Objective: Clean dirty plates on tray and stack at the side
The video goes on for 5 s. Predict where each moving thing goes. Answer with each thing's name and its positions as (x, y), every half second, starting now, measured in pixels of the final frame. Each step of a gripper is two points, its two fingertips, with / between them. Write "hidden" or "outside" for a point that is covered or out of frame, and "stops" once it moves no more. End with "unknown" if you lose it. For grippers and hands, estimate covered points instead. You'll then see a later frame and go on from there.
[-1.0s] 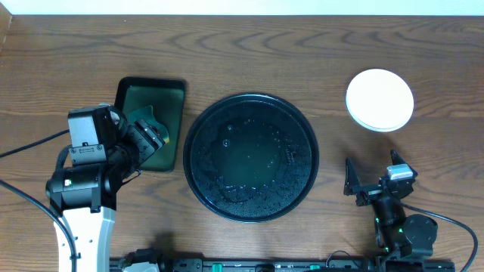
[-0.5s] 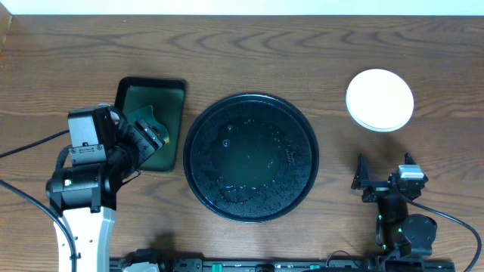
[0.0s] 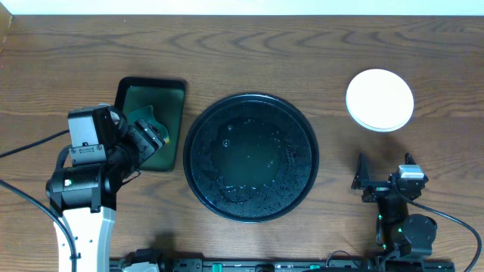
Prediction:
left gripper: (123, 119)/(161, 143) (123, 121)/(160, 145) (125, 148)/(165, 159) (126, 160)/(167, 163) (127, 157)/(167, 159) (128, 155)/(166, 156) stops

